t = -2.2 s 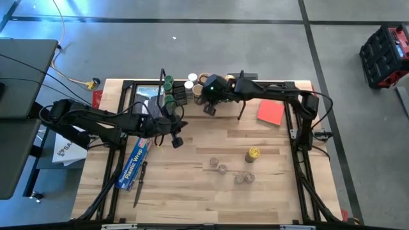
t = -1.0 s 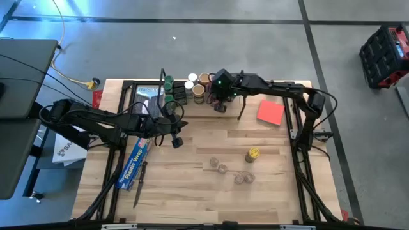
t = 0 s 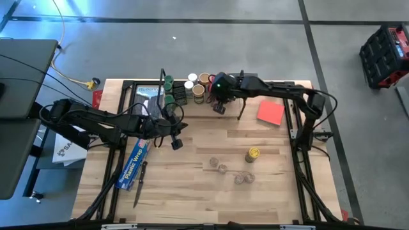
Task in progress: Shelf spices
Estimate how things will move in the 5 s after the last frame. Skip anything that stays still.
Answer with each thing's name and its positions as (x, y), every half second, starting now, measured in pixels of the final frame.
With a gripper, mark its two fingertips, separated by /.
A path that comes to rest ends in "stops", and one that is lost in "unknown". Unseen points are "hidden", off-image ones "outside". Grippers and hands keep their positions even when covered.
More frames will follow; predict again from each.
yellow-lidded spice jar: (252, 155) (252, 155) (252, 155) (252, 155) hidden hidden hidden hidden hidden hidden (230, 101)
robot's right gripper: (217, 97)/(217, 97) (213, 95)/(213, 95) (223, 106)/(223, 106) (255, 144)/(255, 143) (260, 155)/(266, 141) (251, 158)/(258, 144) (250, 158)/(256, 146) (241, 151)/(245, 143) (226, 115)/(228, 106) (229, 107)/(230, 99) (229, 106)/(231, 96)

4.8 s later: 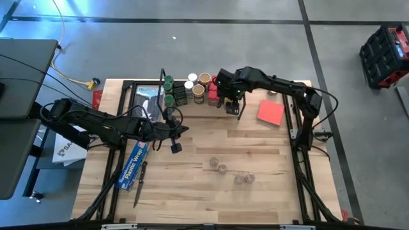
robot's left gripper: (189, 128)/(189, 128) (189, 129)/(189, 129) (189, 129)/(189, 129) (191, 145)/(191, 145) (201, 154)/(199, 160) (215, 158)/(210, 170) (220, 156)/(215, 167) (223, 152)/(219, 164) (224, 153)/(219, 164) (223, 155)/(219, 164) (222, 157)/(220, 161)
robot's right gripper: (229, 106)/(231, 96) (230, 103)/(231, 93) (229, 105)/(231, 94) (233, 136)/(237, 125) (214, 167)/(218, 155) (225, 165)/(230, 154) (229, 164)/(234, 153) stops

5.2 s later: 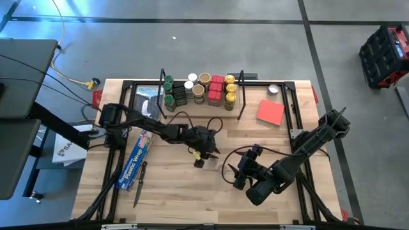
small clear glass shaker: (212, 163) (211, 164) (211, 164) (211, 164) (211, 164) (211, 164) (208, 151) (200, 124) (194, 111) stops
robot's left gripper: (220, 154)/(219, 158) (209, 150)/(207, 154) (206, 157)/(200, 167) (212, 158)/(206, 168) (216, 159)/(209, 169) (216, 161)/(210, 169) (216, 156)/(214, 162) (202, 113)/(204, 120) (194, 104)/(197, 111) (193, 104)/(196, 111) (193, 96)/(198, 105)

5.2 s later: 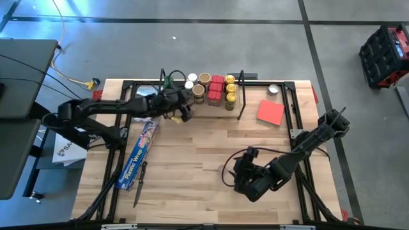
small clear glass shaker: (222, 169) hidden hidden hidden hidden hidden hidden hidden hidden (200, 110) (200, 110)
robot's left gripper: (190, 93)/(195, 102) (185, 112)/(190, 123) (181, 117)/(186, 128) (180, 116)/(185, 127) (176, 116)/(182, 127) (156, 109)/(163, 118) (158, 111)/(165, 121) (158, 112)/(165, 121) (158, 113)/(165, 122) (161, 117)/(168, 127) (162, 117)/(168, 127)
robot's right gripper: (229, 171)/(233, 159) (228, 180)/(227, 167) (222, 176)/(220, 164) (221, 173)/(221, 162) (221, 169)/(221, 162) (200, 123)/(202, 116) (199, 113)/(200, 108) (196, 112)/(198, 104) (204, 123)/(205, 113) (228, 178)/(227, 166) (241, 183)/(240, 173)

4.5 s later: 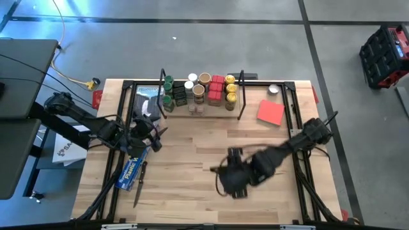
robot's right gripper: (228, 178)/(227, 166) (241, 183)/(240, 173) (239, 185)/(238, 175) (236, 180)/(236, 176) (243, 176)/(242, 173) (244, 187)/(243, 174) (243, 186)/(243, 174) (239, 182)/(239, 175) (214, 130)/(215, 123) (208, 113)/(209, 106) (207, 113)/(207, 106)

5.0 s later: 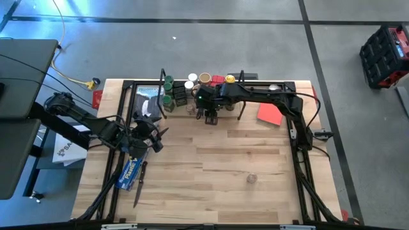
robot's right gripper: (207, 113)/(207, 106) (205, 110)/(207, 101) (212, 127)/(211, 117) (256, 173)/(257, 163) (258, 188)/(261, 178) (252, 185)/(255, 176) (244, 190)/(246, 179) (242, 188)/(244, 178) (234, 174)/(236, 167) (217, 122)/(218, 116) (215, 115)/(216, 108)

